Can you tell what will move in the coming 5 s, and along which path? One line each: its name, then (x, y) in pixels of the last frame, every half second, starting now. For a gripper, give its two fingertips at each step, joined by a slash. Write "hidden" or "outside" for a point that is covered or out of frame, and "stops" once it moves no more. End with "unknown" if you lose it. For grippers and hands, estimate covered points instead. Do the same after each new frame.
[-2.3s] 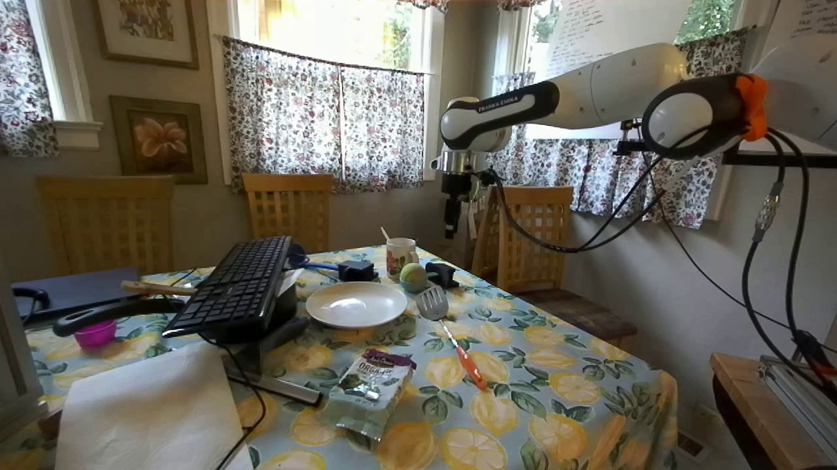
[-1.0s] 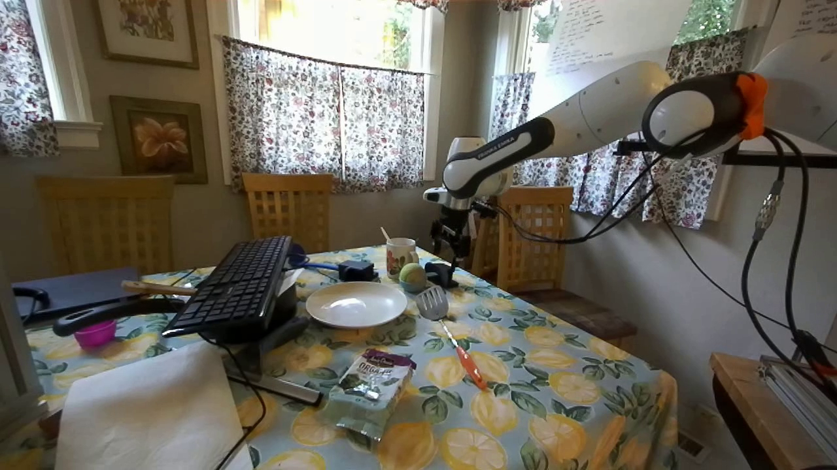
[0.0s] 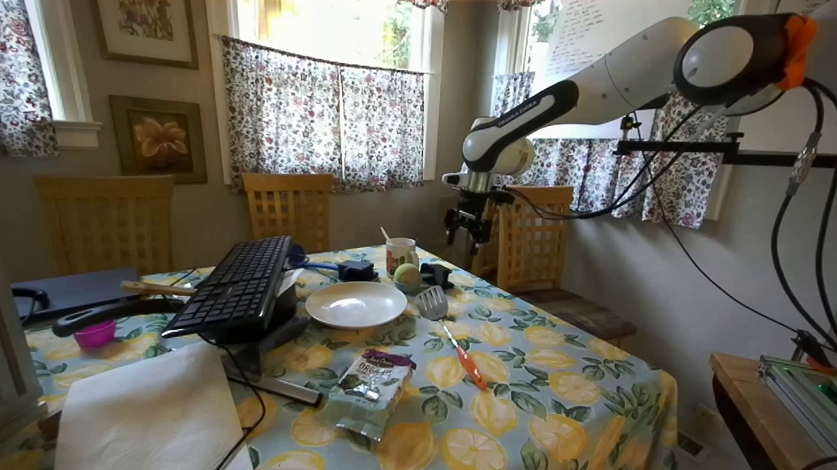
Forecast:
green ball: (407, 277) (407, 277) (407, 277) (406, 277) (406, 276) (408, 274) (405, 265) (394, 256) (383, 247) (381, 252) (378, 257)
teal scoop with black handle block: (422, 279) (422, 279) (422, 279) (422, 279) (420, 278) (422, 276) (418, 267) (408, 258) (398, 250) stops
gripper: (452, 245)/(474, 255) (448, 256)/(468, 265) (439, 262)/(456, 275) (432, 266)/(448, 280) (433, 274)/(443, 282) (436, 272)/(447, 280) (432, 259)/(443, 268) (419, 248)/(431, 259) (408, 236)/(421, 248) stops

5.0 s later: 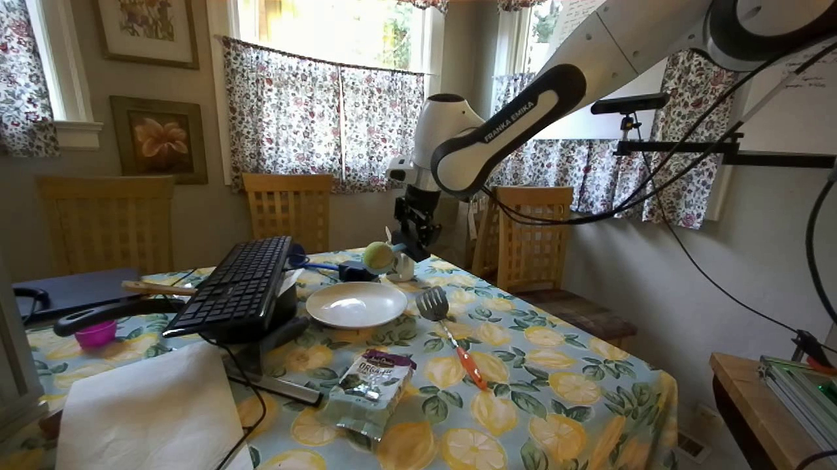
green ball: (378, 257) (363, 269) (363, 274) (364, 272) (364, 274) (362, 277) (361, 281) (361, 286) (352, 280) hidden hidden
teal scoop with black handle block: (395, 256) (380, 263) (379, 265) (379, 262) (377, 263) (374, 265) (371, 268) (366, 272) (355, 268) hidden hidden
gripper: (404, 238)/(417, 250) (389, 244)/(403, 257) (385, 242)/(400, 255) (384, 240)/(399, 253) (382, 231)/(398, 244) (377, 236)/(394, 248) (371, 236)/(390, 247) (365, 240)/(385, 249) (352, 234)/(373, 241) (346, 232)/(369, 238) (349, 242)/(372, 246)

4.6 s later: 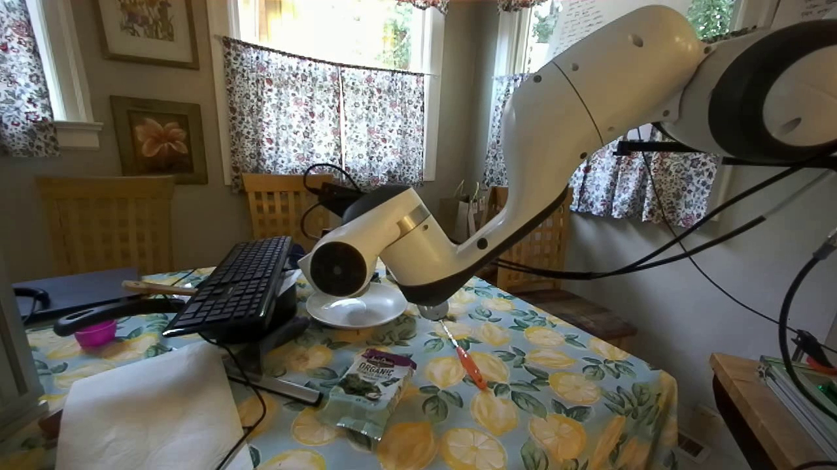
gripper: (347, 234)/(371, 239) (349, 242)/(373, 246) (343, 239)/(367, 243) (342, 246)/(367, 249) (337, 229)/(361, 233) (341, 213)/(366, 216) (339, 211)/(364, 214) (338, 216)/(363, 219) (307, 240)/(335, 236) (321, 231)/(348, 229) (329, 237)/(354, 237)

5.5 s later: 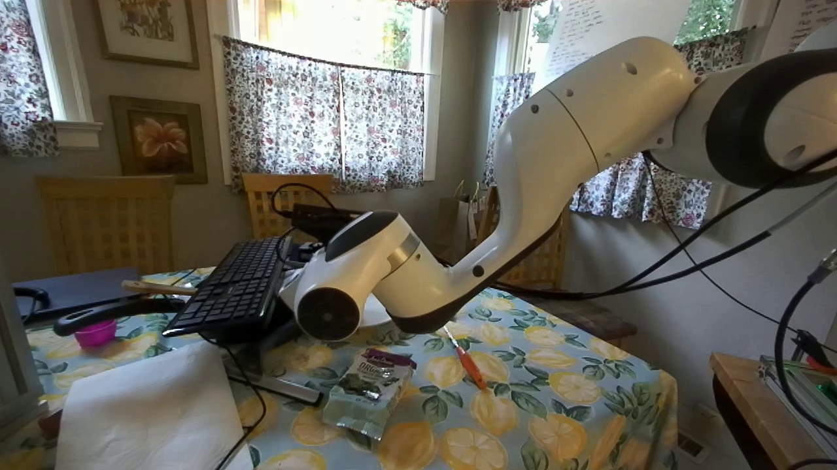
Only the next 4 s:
teal scoop with black handle block: hidden hidden hidden (351, 240) (373, 257) (414, 260) (452, 278) (469, 326) (472, 354)
gripper: (325, 244)/(350, 247) (333, 226)/(357, 232) (366, 194)/(387, 208) (368, 196)/(385, 216) (378, 221)/(393, 244) (433, 234)/(448, 256) (449, 244)/(468, 263) (461, 311)/(485, 325) (459, 328)/(487, 344)

